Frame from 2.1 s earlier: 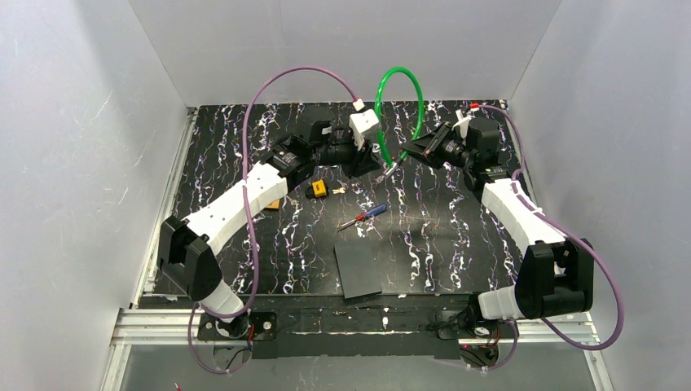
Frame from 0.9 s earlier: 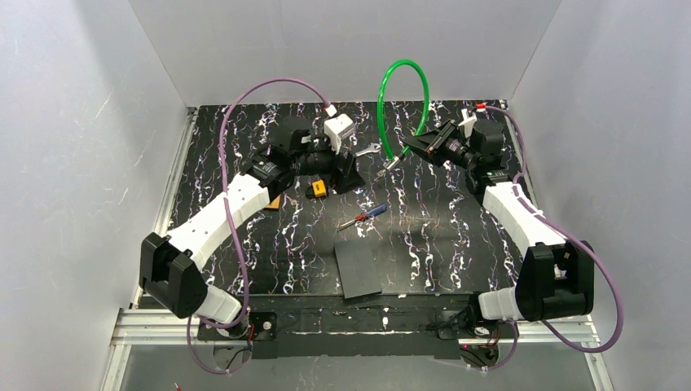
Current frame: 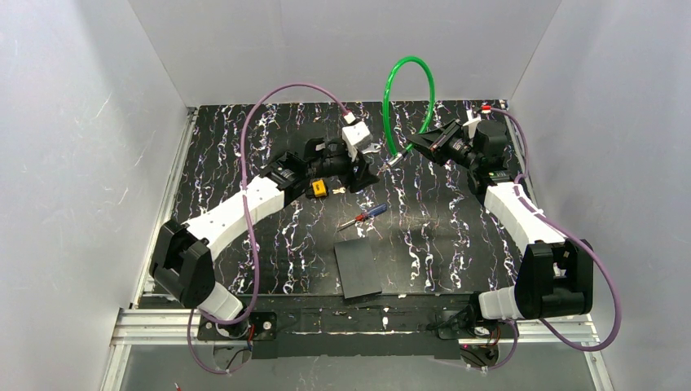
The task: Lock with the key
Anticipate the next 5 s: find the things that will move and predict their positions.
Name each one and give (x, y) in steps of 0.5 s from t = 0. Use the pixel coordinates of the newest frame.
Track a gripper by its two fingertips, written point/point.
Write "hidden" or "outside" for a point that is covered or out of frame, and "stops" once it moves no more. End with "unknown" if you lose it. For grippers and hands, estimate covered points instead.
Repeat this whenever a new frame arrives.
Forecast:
left gripper: (379, 178)/(371, 184) (385, 175)/(378, 182) (385, 171)/(379, 177) (386, 167)/(382, 172) (387, 165)/(385, 168) (387, 165)/(385, 168) (387, 164)/(385, 167) (390, 161)/(387, 165) (397, 148)/(394, 154) (392, 141)/(390, 145) (389, 156)/(387, 160)

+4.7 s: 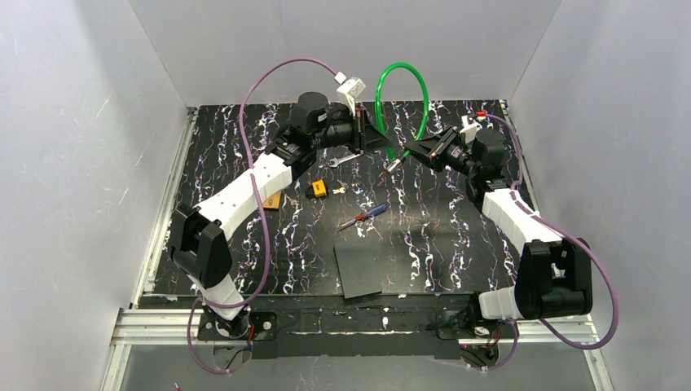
green cable lock: (402, 116) (404, 117) (404, 116) (404, 116) (401, 117) (403, 120) (439, 98) (438, 106) (429, 134) (412, 160) (397, 177)
small silver key: (382, 174) (388, 176) (388, 175) (388, 174) (388, 177) (389, 190) (381, 220) (376, 174) (368, 167) (363, 165) (361, 164)
left gripper: (391, 142)/(389, 146) (389, 164)/(387, 168) (389, 173)/(386, 176) (388, 173)/(386, 176) (387, 176)/(385, 179) (388, 191)/(386, 194) (382, 216)/(379, 218) (374, 178)/(372, 181) (367, 169)/(365, 173) (362, 165)/(360, 168) (361, 163)/(358, 166)
right gripper: (403, 143)/(409, 153) (406, 143)/(412, 154) (406, 142)/(412, 153) (406, 142)/(412, 153) (405, 143)/(412, 154) (409, 143)/(416, 154) (438, 129)/(443, 140) (442, 134)/(448, 145) (440, 154)/(447, 164) (434, 170)/(440, 175) (423, 181)/(430, 184)

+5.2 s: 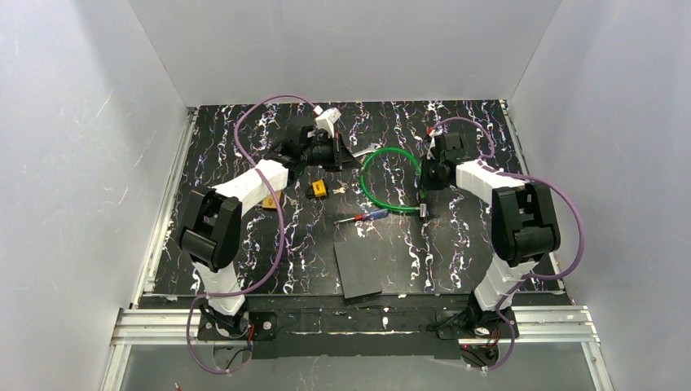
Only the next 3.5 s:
green cable lock: (393, 181) (387, 195) stops
small silver key: (361, 164) (360, 164) (393, 164) (423, 187) (428, 198) stops
left gripper: (361, 163)/(358, 166) (360, 163)/(357, 166) (390, 166)/(388, 170) (424, 181)/(421, 184) (430, 189)/(426, 191) (420, 172)/(411, 175) (356, 165)/(344, 168) (292, 184)/(276, 186)
right gripper: (419, 185)/(426, 187) (415, 197)/(423, 198) (433, 175)/(449, 183) (461, 158)/(473, 168) (464, 159)/(476, 171) (463, 157)/(476, 169) (446, 167)/(460, 177) (423, 187)/(436, 193)

